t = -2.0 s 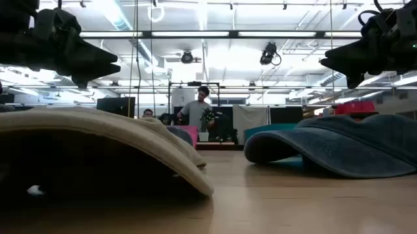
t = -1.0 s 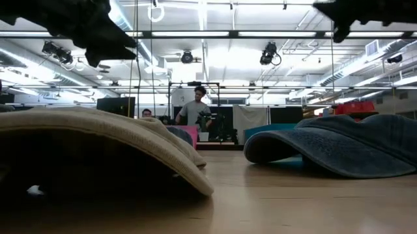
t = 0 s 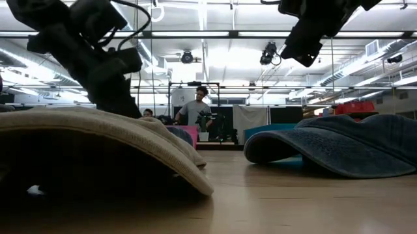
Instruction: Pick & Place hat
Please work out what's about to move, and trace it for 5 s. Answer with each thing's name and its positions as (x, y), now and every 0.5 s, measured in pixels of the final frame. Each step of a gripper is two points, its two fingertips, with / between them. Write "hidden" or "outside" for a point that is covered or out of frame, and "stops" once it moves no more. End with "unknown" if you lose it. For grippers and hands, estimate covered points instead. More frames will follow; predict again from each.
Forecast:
dark blue cap: (155, 143) (158, 144) (163, 101) (149, 103) (150, 125) hidden hidden hidden hidden hidden hidden
robot's left gripper: (142, 126)/(145, 124) (148, 137)/(149, 137) (165, 80)/(165, 80) (158, 75)/(158, 75) (157, 113)/(158, 113) (153, 127)/(156, 127) (154, 121)/(164, 120) (155, 128)/(159, 127) (156, 125)/(156, 125) (146, 127)/(152, 126) (174, 88)/(179, 87)
robot's right gripper: (287, 45)/(283, 57) (287, 47)/(282, 57) (288, 47)/(282, 57) (287, 46)/(281, 56) (287, 46)/(281, 56) (287, 46)/(281, 57) (288, 47)/(282, 58) (289, 48)/(283, 58) (289, 48)/(283, 59) (305, 69)/(299, 79) (357, 109)/(351, 123)

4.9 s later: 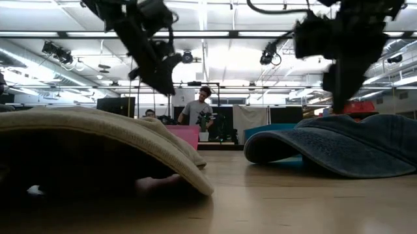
blue denim cap: (345, 146) (329, 131) (305, 114) (245, 91) (232, 103) (230, 108) (227, 110) (184, 117) (155, 81) (148, 99) (141, 117)
robot's left gripper: (168, 94)/(175, 93) (180, 81)/(183, 79) (190, 62)/(187, 59) (212, 46)/(206, 38) (220, 80)/(211, 78) (207, 97)/(206, 97) (207, 98)/(207, 98) (177, 104)/(177, 104) (155, 71)/(156, 71) (156, 102)/(158, 102) (149, 131)/(154, 131)
robot's right gripper: (343, 100)/(338, 114) (361, 157)/(351, 160) (321, 106)/(319, 106) (264, 98)/(263, 96) (260, 99)/(259, 98) (256, 98)/(254, 97) (258, 99)/(249, 91) (258, 83)/(252, 70) (268, 89)/(263, 89) (272, 89)/(265, 90) (274, 91)/(266, 92)

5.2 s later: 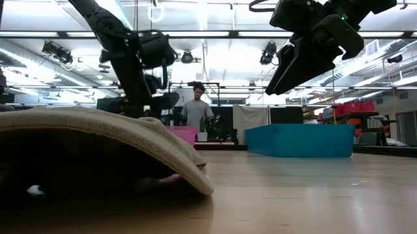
beige cap: (91, 153) (91, 153) (91, 153) (91, 153) (91, 153) (92, 152) (93, 151) (141, 135) (234, 86) (229, 94) (248, 82)
robot's left gripper: (150, 128)/(160, 128) (151, 96)/(160, 94) (144, 80)/(150, 75) (129, 49)/(122, 33) (122, 87)/(111, 72) (81, 117)/(50, 98) (78, 138)/(48, 130) (130, 98)/(130, 98) (215, 64)/(215, 64) (218, 72)/(218, 72) (218, 79)/(217, 81)
robot's right gripper: (275, 92)/(267, 93) (276, 94)/(269, 95) (275, 82)/(267, 89) (283, 60)/(270, 79) (284, 58)/(271, 79) (284, 58)/(271, 78) (284, 58)/(271, 78) (264, 19)/(244, 40) (240, 50)/(227, 60) (247, 91)/(241, 91) (243, 89)/(243, 89)

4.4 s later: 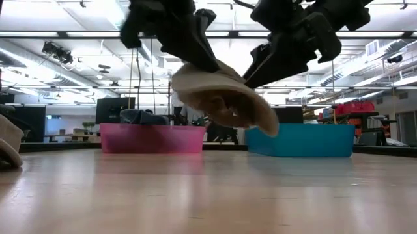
beige cap: (225, 97) (244, 84) (263, 71) (278, 96) (287, 117) hidden hidden hidden hidden hidden hidden
robot's left gripper: (217, 69)/(217, 69) (219, 79)/(218, 81) (204, 39)/(204, 44) (168, 32)/(166, 30) (158, 45)/(157, 43) (148, 68)/(147, 67) (116, 74)/(116, 70) (49, 97)/(51, 88) outside outside outside
robot's right gripper: (246, 87)/(238, 88) (243, 93)/(243, 93) (268, 63)/(267, 63) (293, 87)/(293, 87) (304, 125)/(303, 124) (292, 130)/(288, 128) (298, 109)/(293, 107) (279, 24)/(271, 38) (272, 58)/(261, 70) (242, 55)/(231, 67) (241, 40)/(228, 53)

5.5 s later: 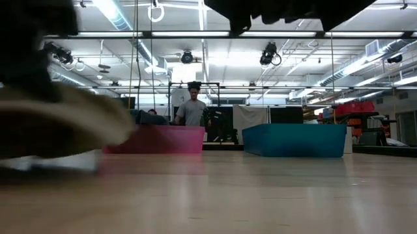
beige cap: (55, 121) (167, 88) (169, 90) (179, 101) (215, 111) (267, 101) (283, 108) (279, 121) (278, 124) stops
robot's left gripper: (55, 106)/(55, 106) (170, 66)/(169, 66) (173, 66)/(172, 65) (179, 70)/(178, 68) (183, 57)/(186, 48) (181, 44)/(184, 37) (181, 44)/(184, 37) (179, 49)/(181, 42) stops
robot's right gripper: outside/(208, 2) (189, 37)/(182, 43) (195, 67)/(189, 71) (201, 82)/(200, 83) (242, 63)/(242, 64) (302, 71)/(302, 70) (295, 99)/(295, 99) (294, 117)/(290, 117) (293, 114)/(287, 111) (279, 93)/(278, 93) (287, 130)/(287, 130)

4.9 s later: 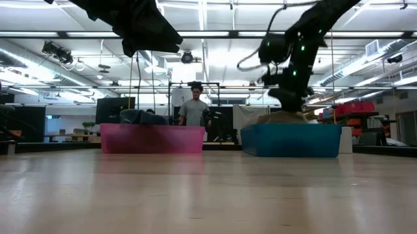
beige cap: hidden hidden hidden hidden hidden hidden hidden hidden (413, 139) (337, 92) (281, 62)
robot's left gripper: (179, 49)/(181, 42) (177, 52)/(180, 44) (177, 52)/(180, 44) (175, 55)/(178, 47) stops
robot's right gripper: (283, 120)/(284, 120) (280, 143)/(280, 143) (294, 86)/(294, 86) (362, 11)/(359, 15) outside outside outside outside outside (339, 42)/(338, 42) (279, 63)/(279, 63)

